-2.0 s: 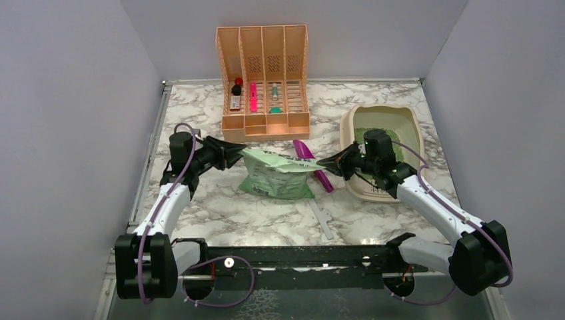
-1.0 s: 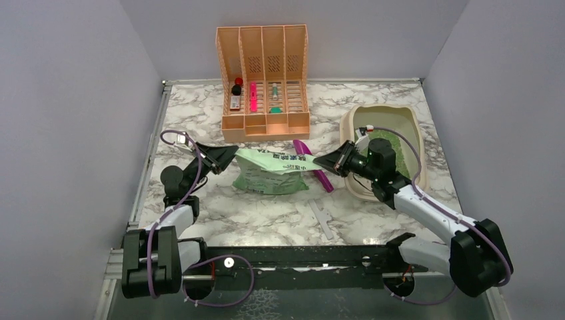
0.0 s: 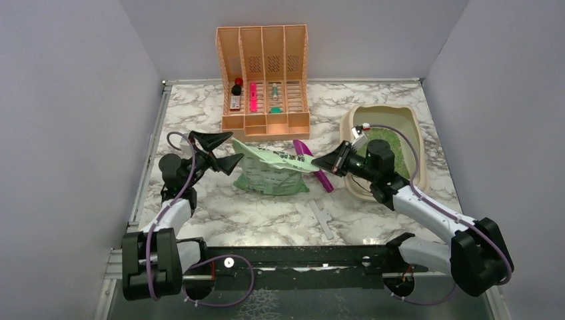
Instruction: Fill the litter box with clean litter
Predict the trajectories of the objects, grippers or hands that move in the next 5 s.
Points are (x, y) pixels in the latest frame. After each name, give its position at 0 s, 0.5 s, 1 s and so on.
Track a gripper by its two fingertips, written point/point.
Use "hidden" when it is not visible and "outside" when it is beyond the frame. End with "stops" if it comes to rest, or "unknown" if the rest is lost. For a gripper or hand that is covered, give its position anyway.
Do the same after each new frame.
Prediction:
robot's left gripper: (241, 151)/(231, 131) (242, 149)/(233, 134) (243, 156)/(233, 135) (233, 143)/(225, 118) (246, 160)/(251, 143) (263, 170)/(266, 151) (268, 161)/(268, 160) (262, 160)/(263, 154) (263, 158)/(263, 157) (265, 154)/(265, 154) (268, 157)/(268, 157)
robot's right gripper: (312, 162)/(312, 162) (309, 163)/(309, 163) (308, 166)/(308, 166) (306, 168)/(306, 168) (300, 175)/(300, 175) (301, 177)/(301, 177) (302, 179)/(302, 179) (303, 181)/(303, 181) (303, 181)/(303, 180) (300, 172)/(312, 172) (302, 176)/(304, 183)

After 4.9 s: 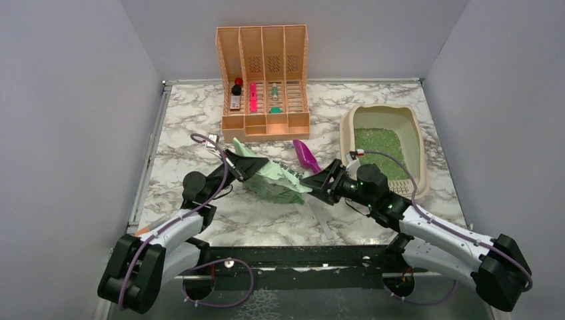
robot's left gripper: (268, 157)/(268, 157) (266, 157)/(266, 157) (265, 158)/(263, 152) (271, 158)/(273, 145) (281, 170)/(284, 165) (279, 168)/(280, 168) (282, 160)/(282, 160) (282, 160)/(282, 160) (283, 161)/(283, 161) (280, 156)/(281, 156) (276, 150)/(276, 150)
robot's right gripper: (302, 180)/(308, 189) (301, 179)/(301, 179) (305, 180)/(305, 180) (305, 179)/(305, 179) (305, 180)/(305, 180) (308, 177)/(309, 180) (314, 168)/(327, 160) (291, 180)/(300, 168) (308, 180)/(308, 180) (303, 169)/(308, 163) (311, 151)/(311, 151)

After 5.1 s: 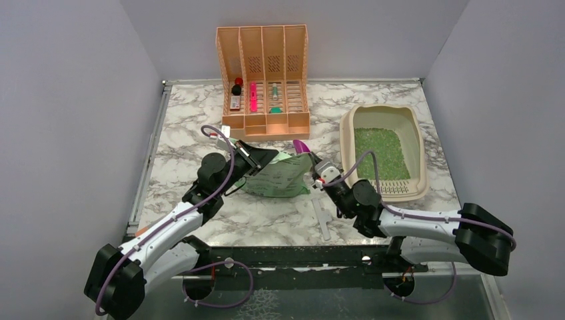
robot's left gripper: (276, 150)/(276, 149) (275, 149)/(275, 149) (276, 151)/(276, 151) (277, 152)/(277, 152) (272, 150)/(272, 150) (272, 152)/(272, 152) (271, 153)/(271, 153) (241, 134)/(261, 147) (260, 131)/(271, 155) (276, 136)/(278, 161) (283, 153)/(283, 171)
robot's right gripper: (312, 150)/(312, 150) (330, 133)/(340, 128) (305, 155)/(311, 151) (304, 169)/(305, 167) (300, 176)/(304, 169) (284, 164)/(291, 152) (285, 170)/(285, 170) (292, 166)/(292, 166) (291, 172)/(291, 172) (294, 174)/(294, 174) (295, 174)/(295, 174)

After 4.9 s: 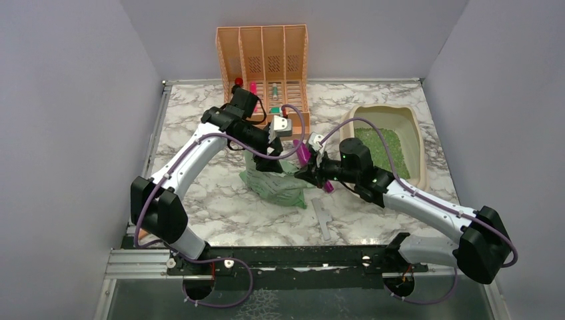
robot's left gripper: (283, 151)/(283, 170) (281, 165)/(281, 165) (274, 160)/(274, 160) (272, 162)/(272, 162) (272, 163)/(273, 163) (271, 161)/(271, 161) (264, 155)/(264, 155) (265, 154)/(265, 154) (265, 153)/(265, 153) (276, 148)/(278, 162) (284, 159)/(284, 160)
robot's right gripper: (295, 174)/(295, 174) (297, 175)/(298, 175) (291, 179)/(300, 161) (278, 166)/(282, 162) (293, 171)/(293, 171) (306, 176)/(306, 176) (308, 191)/(318, 180) (279, 161)/(293, 145) (281, 162)/(282, 161) (286, 165)/(286, 165) (290, 169)/(290, 169)

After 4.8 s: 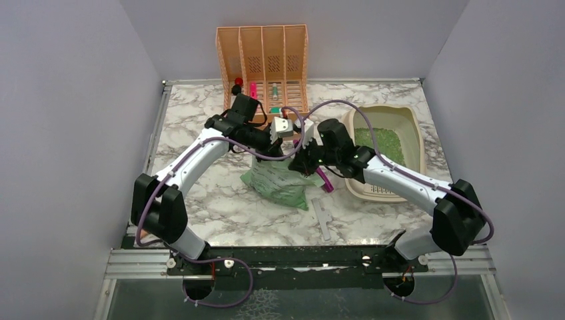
green litter bag: (280, 183) (279, 183) (280, 184) (282, 186) (282, 182) (282, 181) (285, 178) (287, 174) stops
robot's left gripper: (283, 158)/(283, 159) (276, 157)/(276, 157) (272, 155)/(272, 155) (290, 154)/(290, 166) (294, 161)/(294, 161) (295, 160)/(295, 160) (296, 154)/(296, 156) (298, 138)/(300, 149) (298, 119)/(303, 135) (294, 109)/(301, 128) (289, 111)/(297, 130)
robot's right gripper: (289, 167)/(289, 167) (295, 174)/(296, 173) (307, 178)/(307, 178) (309, 178)/(309, 178) (314, 183)/(317, 182) (320, 183)/(320, 183) (322, 185)/(336, 184) (326, 211)/(337, 214) (320, 211)/(331, 213) (321, 213)/(330, 214) (322, 213)/(322, 213)

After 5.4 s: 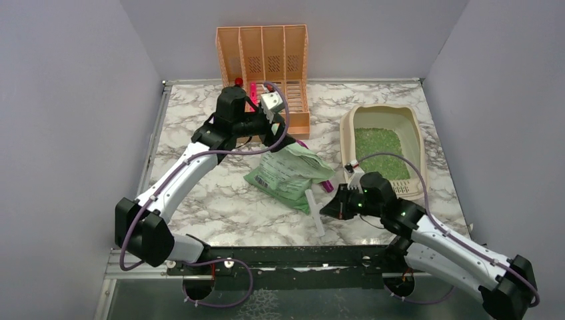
white bag sealing clip: (316, 212) (312, 185) (307, 158) (304, 150) (302, 147) (301, 145) (309, 141) (327, 129) (343, 127) (349, 134) (343, 141)
robot's left gripper: (285, 121)/(296, 139) (281, 110)/(297, 120) (293, 114)/(308, 120) (306, 120)/(311, 121) (305, 117)/(309, 118) (305, 116)/(308, 117) (305, 116)/(308, 117) (267, 100)/(289, 104) (301, 102)/(309, 120) (302, 138)/(305, 153) (299, 131)/(301, 147)
robot's right gripper: (321, 211)/(321, 211) (321, 164)/(321, 164) (312, 147)/(312, 147) (308, 142)/(308, 142) (301, 143)/(319, 135) (306, 137)/(317, 130) (302, 140)/(309, 134) (317, 135)/(318, 135) (356, 127)/(357, 127) (355, 138)/(356, 138) (348, 143)/(349, 143)

